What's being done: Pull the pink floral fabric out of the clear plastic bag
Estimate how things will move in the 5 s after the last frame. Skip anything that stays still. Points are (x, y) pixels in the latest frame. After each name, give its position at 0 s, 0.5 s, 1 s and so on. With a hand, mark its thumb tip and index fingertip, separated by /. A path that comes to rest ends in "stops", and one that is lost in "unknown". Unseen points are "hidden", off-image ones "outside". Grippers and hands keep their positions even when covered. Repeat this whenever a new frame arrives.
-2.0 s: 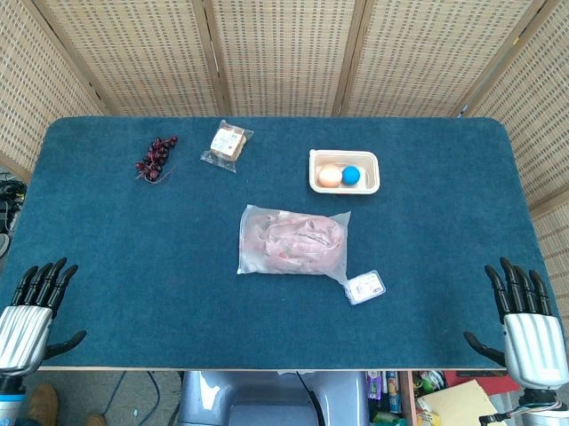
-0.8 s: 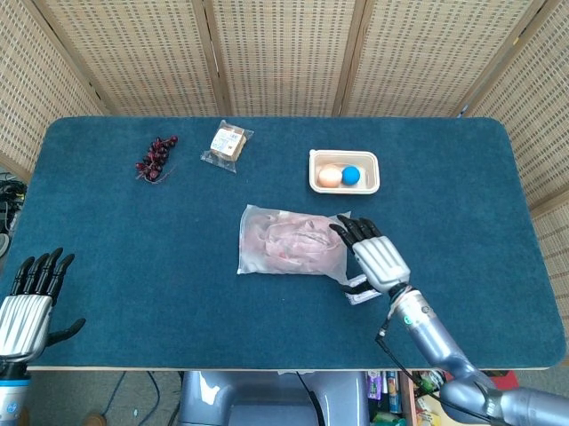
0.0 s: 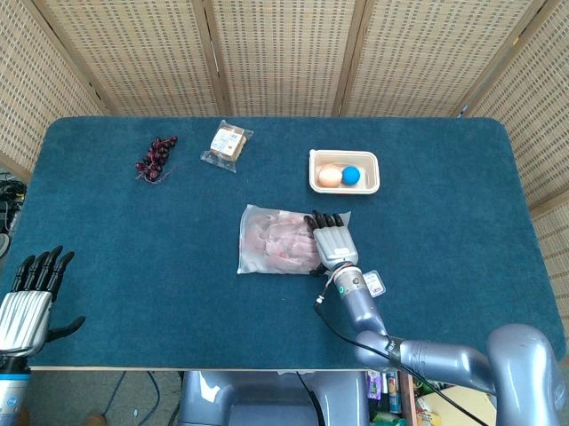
clear plastic bag: (293, 242) (288, 243) (280, 246) (253, 258) (241, 262) (240, 262) (239, 263) (237, 265) (234, 265) (235, 264) (240, 259)
pink floral fabric: (294, 242) (289, 244) (281, 247) (252, 260) (238, 264) (239, 264) (240, 264) (241, 267) (239, 268) (239, 265) (244, 259)
left robot hand: (84, 318)/(73, 253) (84, 317)/(72, 252) (85, 315)/(73, 249) (112, 282)/(114, 230) (159, 267)/(168, 226) (193, 268)/(201, 233) (203, 271)/(212, 239) (209, 269)/(218, 245) (202, 258)/(211, 241) (196, 247)/(204, 229) (200, 242)/(208, 225)
right robot hand: (311, 272)/(306, 217) (309, 271)/(304, 226) (304, 268)/(296, 236) (286, 278)/(271, 246) (276, 281)/(259, 247) (274, 282)/(257, 246) (273, 283)/(256, 247) (270, 286)/(254, 250) (267, 288)/(251, 253) (267, 291)/(253, 256) (287, 284)/(268, 262)

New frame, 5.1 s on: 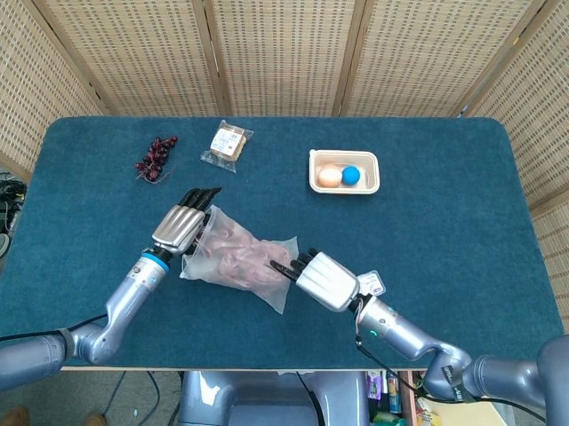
clear plastic bag: (241, 258) (241, 256) (240, 256) (239, 255) (238, 254) (240, 254) (243, 255) (246, 257) (250, 257) (267, 252) (302, 239)
pink floral fabric: (244, 257) (245, 256) (244, 256) (242, 255) (242, 254) (242, 254) (243, 254) (244, 256) (243, 255) (225, 244) (193, 230)
left robot hand: (201, 241)/(209, 225) (200, 240)/(209, 223) (198, 239)/(207, 223) (196, 239)/(205, 223) (194, 241)/(203, 223) (194, 242)/(204, 223) (193, 243)/(203, 223) (192, 242)/(202, 223) (184, 239)/(194, 220) (141, 223)/(148, 203) (78, 208)/(84, 185)
right robot hand: (291, 282)/(271, 263) (280, 297)/(262, 306) (266, 296)/(252, 304) (264, 293)/(253, 300) (262, 290)/(252, 296) (265, 286)/(258, 293) (266, 285)/(259, 293) (269, 284)/(263, 293) (275, 282)/(267, 291) (299, 272)/(291, 282) (336, 254)/(328, 262)

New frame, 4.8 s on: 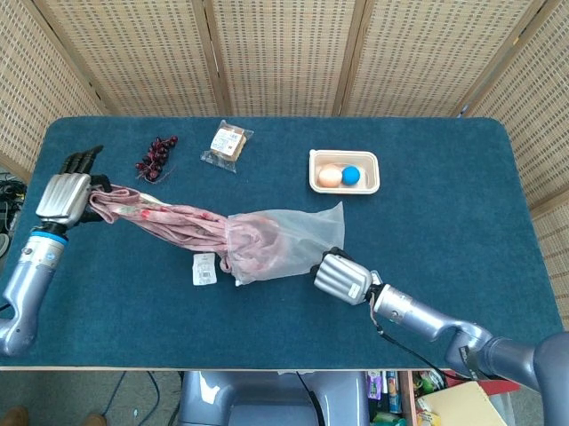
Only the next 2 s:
clear plastic bag: (285, 243) (328, 232) (353, 219) (330, 219) (321, 231)
pink floral fabric: (204, 233) (176, 225) (157, 222) (168, 227) (168, 227)
left robot hand: (102, 212)/(108, 190) (43, 201)/(46, 178) (7, 195)/(10, 172) (44, 213)/(28, 144) (47, 242)/(23, 170)
right robot hand: (320, 262)/(312, 270) (359, 243)/(352, 250) (381, 231)/(374, 237) (384, 255)/(365, 230) (416, 286)/(400, 229)

